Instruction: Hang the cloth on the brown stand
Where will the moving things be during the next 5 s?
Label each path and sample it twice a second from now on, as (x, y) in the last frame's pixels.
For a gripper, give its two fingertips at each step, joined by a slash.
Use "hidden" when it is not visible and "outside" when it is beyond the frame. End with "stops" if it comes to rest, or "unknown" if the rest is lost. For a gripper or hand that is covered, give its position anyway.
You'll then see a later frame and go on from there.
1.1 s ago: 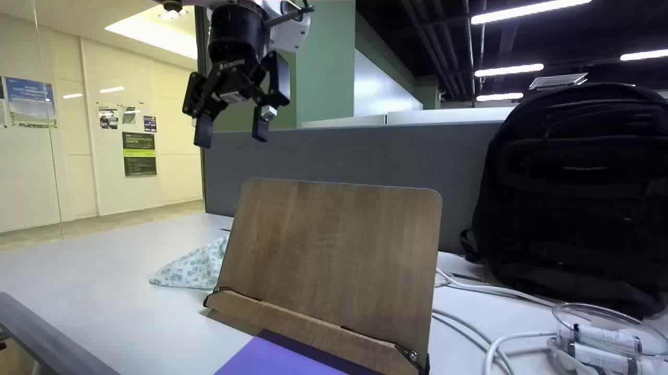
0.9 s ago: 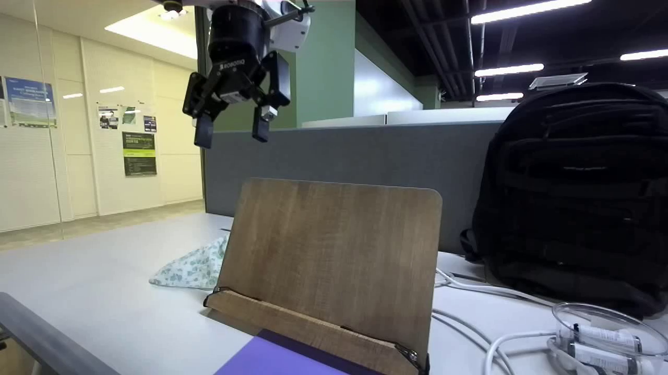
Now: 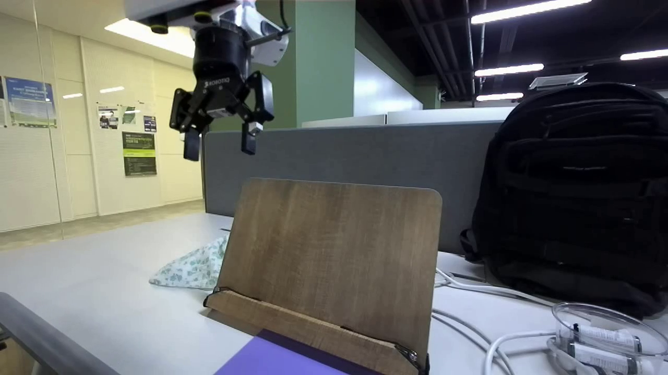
white cloth with green floral pattern: (205, 266) (205, 266) (205, 266) (205, 266) (205, 266) (205, 266) (205, 266) (207, 260) (216, 231) (225, 203) (241, 172)
gripper: (248, 152)/(195, 159) (202, 186)/(154, 193) (186, 221)/(139, 227) (189, 224)/(144, 230) (201, 236)/(157, 244) (215, 245)/(175, 255) (221, 251)/(187, 261) (213, 251)/(198, 255) (200, 249)/(199, 250) (208, 198)/(207, 198) (241, 128)/(241, 128)

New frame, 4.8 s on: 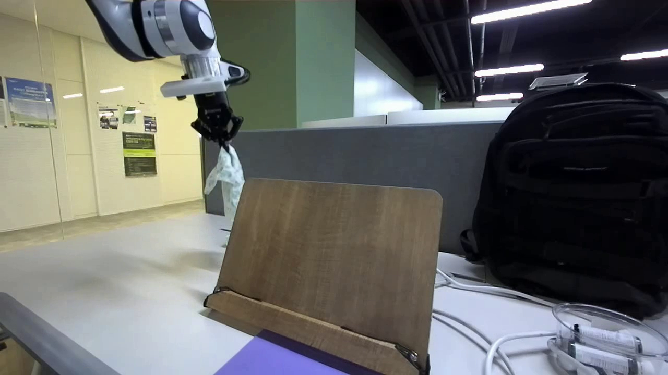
white cloth with green floral pattern: (230, 185) (259, 153) (284, 126) (287, 132) (290, 138) (293, 147) (295, 157) (297, 167) (293, 187) (287, 211) (284, 225)
gripper: (227, 155)/(226, 155) (260, 99)/(259, 99) (279, 91)/(278, 91) (274, 95)/(273, 95) (283, 96)/(282, 97) (290, 110)/(289, 110) (287, 117)/(286, 117) (289, 129)/(288, 129) (287, 148)/(285, 148) (291, 161)/(281, 161) (304, 142)/(267, 145)

